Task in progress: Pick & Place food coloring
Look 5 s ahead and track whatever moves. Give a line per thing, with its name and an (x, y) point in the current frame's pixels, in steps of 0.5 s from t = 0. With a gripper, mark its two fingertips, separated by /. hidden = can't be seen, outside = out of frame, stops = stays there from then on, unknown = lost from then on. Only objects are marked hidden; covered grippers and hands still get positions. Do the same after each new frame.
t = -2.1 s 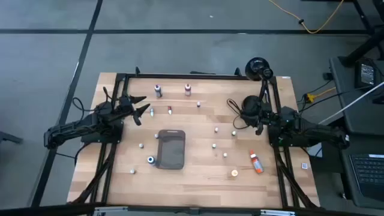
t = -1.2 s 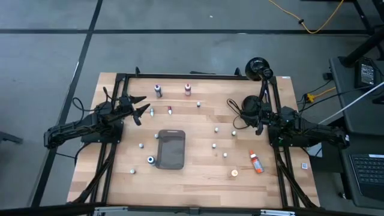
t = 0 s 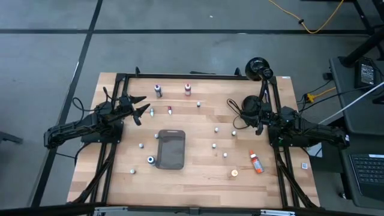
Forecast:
robot's right gripper: (240, 116)/(240, 113) (240, 116)/(240, 113) (240, 116)/(240, 113) (240, 116)/(240, 113) (240, 116)/(240, 113) (240, 116)/(240, 113) (240, 116)/(240, 113) (240, 112)/(241, 109) (242, 110)/(243, 106) (246, 103)/(247, 99) (240, 103)/(243, 98)

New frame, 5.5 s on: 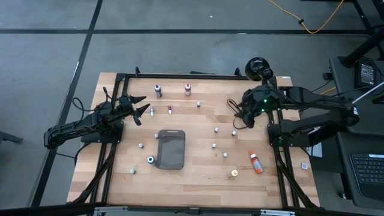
robot's right gripper: (234, 116)/(238, 107) (233, 126)/(234, 116) (235, 127)/(239, 118) (234, 130)/(241, 124) (231, 132)/(239, 127) (231, 136)/(238, 131) (232, 139)/(240, 135) (233, 141)/(241, 136) (234, 140)/(241, 134) stops

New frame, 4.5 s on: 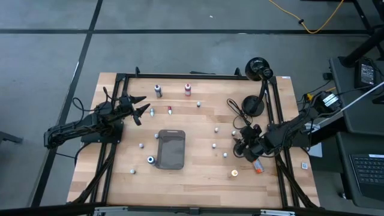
small white-capped food coloring bottle: (233, 133) (233, 133) (233, 133) (233, 133) (233, 133) (233, 133) (233, 133) (232, 134) (233, 133) (232, 127) (221, 121)
robot's right gripper: (234, 138)/(240, 132) (232, 140)/(238, 133) (231, 140)/(237, 134) (231, 139)/(237, 133) (232, 139)/(237, 133) (233, 137)/(238, 131) (232, 136)/(237, 131) (234, 135)/(235, 134) (234, 134)/(235, 133) (231, 128)/(232, 126) (221, 124)/(221, 122)

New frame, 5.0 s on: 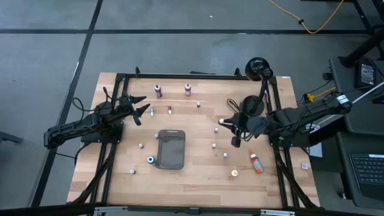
small white-capped food coloring bottle: (221, 121) (203, 113) (177, 120) (170, 127) (170, 127) (170, 125) (170, 120) stops
robot's left gripper: (147, 98)/(150, 104) (147, 98)/(150, 104) (147, 97)/(150, 103) (150, 103)/(151, 109) (144, 98)/(144, 105) (151, 103)/(149, 111) (158, 108)/(156, 117) (166, 114)/(164, 123) (170, 116)/(169, 125) (171, 118)/(170, 126) (170, 119)/(170, 125)
robot's right gripper: (221, 124)/(221, 122) (202, 117)/(202, 115) (177, 124)/(178, 122) (171, 130)/(172, 128) (171, 129)/(172, 127) (171, 128)/(171, 126) stops

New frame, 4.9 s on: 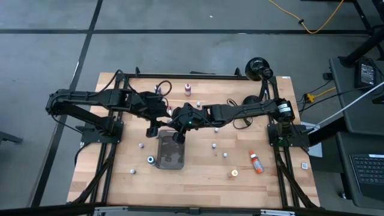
small white-capped food coloring bottle: (170, 121) (170, 122) (170, 122) (170, 122) (175, 123) (177, 129) (178, 134) (178, 138) (179, 141) hidden hidden
robot's left gripper: (171, 118)/(170, 125) (171, 122)/(170, 126) (171, 123)/(171, 125) (171, 122)/(171, 124) (175, 122)/(175, 124) (180, 127)/(180, 129) (179, 134)/(179, 136) (178, 137)/(178, 139) (179, 141)/(179, 143) stops
robot's right gripper: (170, 126)/(171, 124) (170, 126)/(171, 124) (171, 127)/(172, 125) (174, 130)/(178, 121) (183, 134)/(188, 123) (185, 137)/(190, 126) (186, 138)/(192, 127) stops

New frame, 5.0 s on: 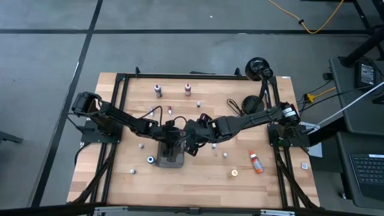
robot's left gripper: (181, 139)/(181, 144) (180, 137)/(180, 144) (174, 131)/(174, 138) (174, 125)/(174, 132) (174, 124)/(174, 132) (174, 124)/(174, 131) (174, 124)/(174, 131) (174, 122)/(175, 129) (174, 121)/(175, 128) stops
robot's right gripper: (186, 139)/(192, 129) (186, 139)/(192, 129) (201, 140)/(207, 129) (221, 148)/(225, 136) (229, 152)/(230, 140) (227, 156)/(227, 144) (230, 155)/(226, 144) (229, 157)/(225, 146) (233, 157)/(230, 146) (234, 156)/(230, 145) (230, 156)/(227, 146)

